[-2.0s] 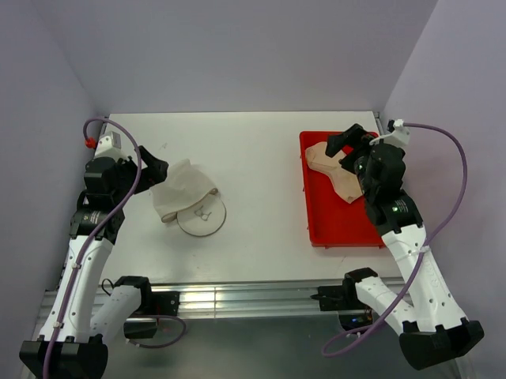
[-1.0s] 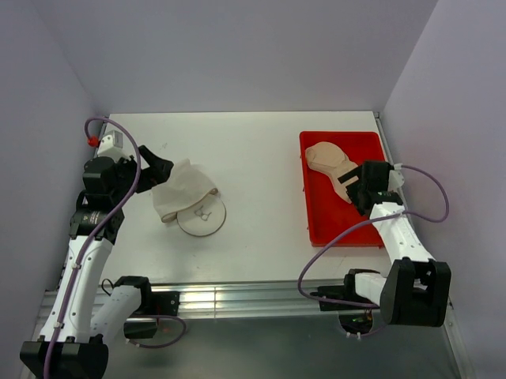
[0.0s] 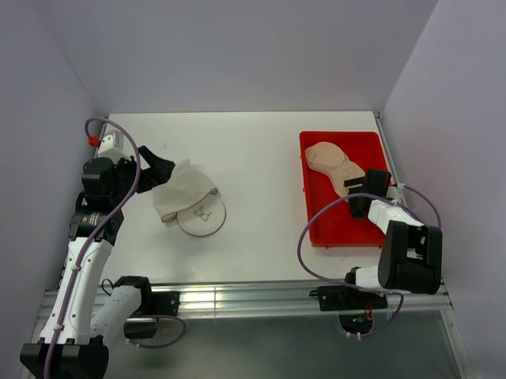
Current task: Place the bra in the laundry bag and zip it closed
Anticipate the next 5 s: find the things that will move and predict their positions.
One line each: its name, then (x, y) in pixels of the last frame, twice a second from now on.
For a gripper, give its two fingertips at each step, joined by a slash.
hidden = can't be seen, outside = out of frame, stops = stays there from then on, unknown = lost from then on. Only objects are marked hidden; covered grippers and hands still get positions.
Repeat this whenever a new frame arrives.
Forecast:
beige bra: (336, 170) (337, 169) (347, 164) (366, 143) (282, 112) (257, 171) (242, 184) (238, 194) (242, 196) (238, 193) (236, 194)
white mesh laundry bag: (190, 198) (190, 198) (190, 198) (190, 198) (190, 198) (190, 198) (184, 199) (175, 201) stops
robot's left gripper: (150, 171)/(172, 163) (150, 171)/(173, 163) (151, 171)/(174, 163) (152, 172)/(174, 163) (177, 186)/(197, 178) (208, 196)/(226, 188) (197, 194)/(214, 182) (176, 190)/(191, 175) (190, 194)/(206, 181) stops
robot's right gripper: (346, 186)/(350, 206) (346, 189)/(347, 197) (360, 180)/(360, 180) (371, 125)/(371, 125) (290, 107)/(290, 107) (277, 174)/(277, 174) (256, 194)/(256, 194) (271, 192)/(271, 192) (265, 177)/(265, 177) (254, 188)/(254, 188) (235, 198)/(244, 194)

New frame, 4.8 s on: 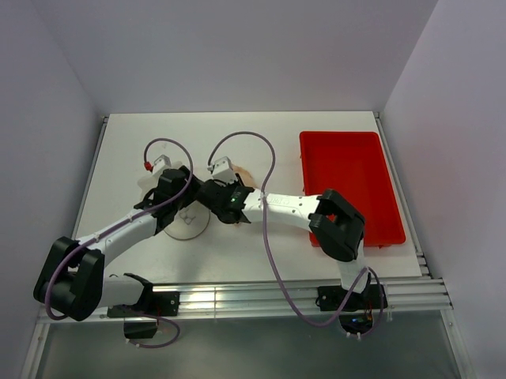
beige bra: (236, 193) (237, 196) (238, 198) (238, 198) (239, 197) (239, 195) (239, 194) (250, 182) (269, 166) (283, 165) (296, 164)
robot's left gripper: (190, 194)/(204, 183) (190, 194)/(203, 184) (198, 194)/(211, 186) (210, 200)/(224, 194) (212, 201)/(225, 196) (213, 200)/(226, 194) (206, 196)/(225, 189) (171, 192)/(196, 188) (163, 193)/(186, 198) (170, 198)/(189, 206) (170, 194)/(182, 199)
robot's right gripper: (240, 195)/(247, 192) (227, 200)/(245, 193) (254, 186)/(276, 187) (241, 184)/(259, 188) (238, 191)/(254, 197) (236, 189)/(247, 194) (241, 191)/(241, 191) (247, 182)/(248, 183) (273, 164)/(273, 164) (295, 159)/(295, 159) (300, 163)/(300, 163)

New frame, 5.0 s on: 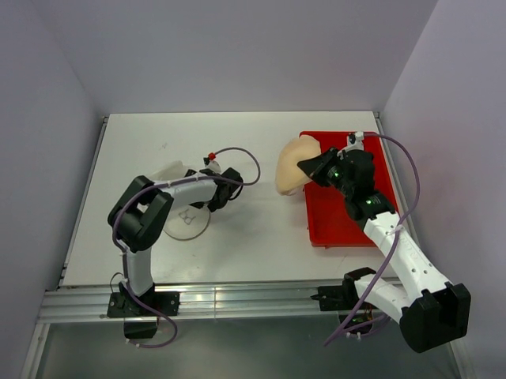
beige bra: (296, 164) (297, 165) (288, 169) (288, 161) (265, 176) (252, 198) (249, 202) (243, 208) (246, 195) (245, 195) (238, 211)
white mesh laundry bag: (176, 199) (177, 197) (215, 173) (216, 174) (231, 185) (229, 191) (226, 201) (221, 208) (224, 199) (223, 206) (215, 223)
robot's left gripper: (171, 194)/(181, 198) (181, 191)/(181, 191) (203, 157)/(203, 157) (214, 158)/(214, 158) (227, 167)/(227, 167) (232, 175)/(232, 175) (235, 192)/(235, 192) (244, 197)/(244, 197) (240, 199)/(240, 199) (238, 205)/(238, 205) (234, 224)/(234, 224)
robot's right gripper: (300, 163)/(300, 164) (300, 164)/(301, 164) (290, 168)/(291, 168) (291, 158)/(292, 159) (271, 175)/(271, 175) (253, 200)/(254, 200) (251, 200)/(251, 200) (232, 200)/(232, 200) (235, 196)/(236, 196) (246, 189)/(246, 189) (231, 209)/(231, 209)

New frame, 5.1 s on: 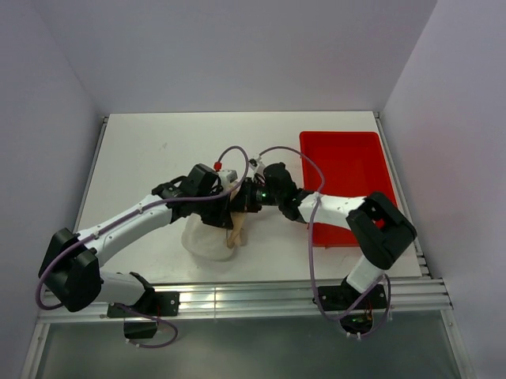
beige bra: (235, 216) (224, 204) (241, 208) (248, 217) (234, 224) (227, 227) (223, 219) (226, 207) (238, 191) (248, 184) (252, 185)
white mesh laundry bag: (213, 227) (202, 206) (213, 205) (224, 218) (220, 217) (220, 219) (222, 215) (222, 206) (233, 187) (247, 180) (253, 182)
robot's left gripper: (233, 226)/(233, 226) (219, 198)/(219, 198) (212, 180)/(212, 180) (233, 198)/(233, 198) (235, 203)/(235, 203) (239, 205)/(239, 205) (240, 224)/(240, 224) (239, 229)/(239, 229) (241, 220)/(241, 220) (262, 224)/(262, 224) (253, 217)/(253, 217)
robot's right gripper: (226, 208)/(226, 208) (223, 206)/(223, 206) (248, 217)/(248, 217) (257, 220)/(257, 220) (233, 214)/(233, 214) (223, 217)/(223, 217) (226, 206)/(227, 206) (227, 196)/(227, 196) (243, 179)/(243, 180) (250, 164)/(250, 164) (251, 165)/(252, 165)

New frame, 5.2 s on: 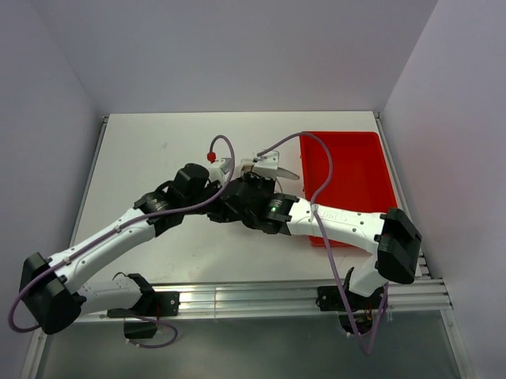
beige bra: (253, 186) (249, 198) (246, 206) (246, 208) (246, 208) (246, 208) (248, 204) (248, 204) (242, 213) (240, 213) hidden
white mesh laundry bag: (255, 183) (253, 200) (244, 210) (239, 215) (237, 214) (237, 214) (241, 203) (245, 200) (241, 214) (236, 212) (238, 209)
robot's left gripper: (245, 215)/(245, 215) (235, 215)/(235, 215) (239, 215)/(239, 215) (239, 214)/(239, 214) (237, 215)/(237, 215) (237, 215)/(237, 215) (235, 217)/(235, 217) (234, 211)/(234, 211) (228, 209)/(228, 209) (230, 214)/(230, 214) (226, 212)/(226, 212)
robot's right gripper: (263, 175)/(263, 175) (270, 197)/(271, 197) (250, 189)/(262, 187) (247, 185)/(268, 183) (266, 198)/(287, 196) (265, 211)/(279, 209) (270, 209)/(270, 209) (281, 184)/(281, 184) (283, 191)/(283, 191) (243, 207)/(249, 205) (228, 209)/(248, 201)

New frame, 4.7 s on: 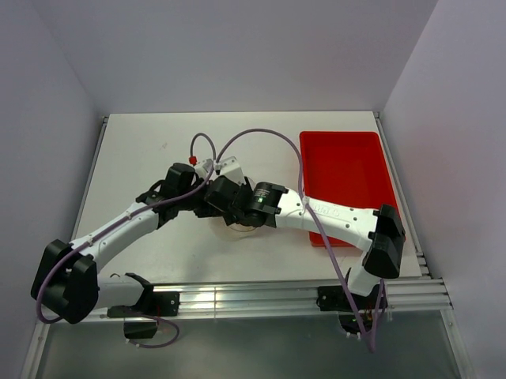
white mesh laundry bag: (236, 212) (239, 207) (236, 206) (235, 206) (234, 206) (250, 198) stops
robot's left gripper: (229, 213)/(229, 213) (221, 212)/(221, 212) (218, 212)/(218, 212) (217, 212)/(217, 212) (214, 212)/(214, 212) (196, 178)/(210, 175) (227, 197)/(239, 200) (253, 211)/(263, 215) (260, 208)/(268, 211) stops
robot's right gripper: (230, 212)/(244, 206) (243, 194)/(263, 189) (257, 197)/(273, 197) (248, 199)/(258, 198) (252, 198)/(252, 198) (264, 190)/(264, 190) (259, 186)/(259, 186) stops

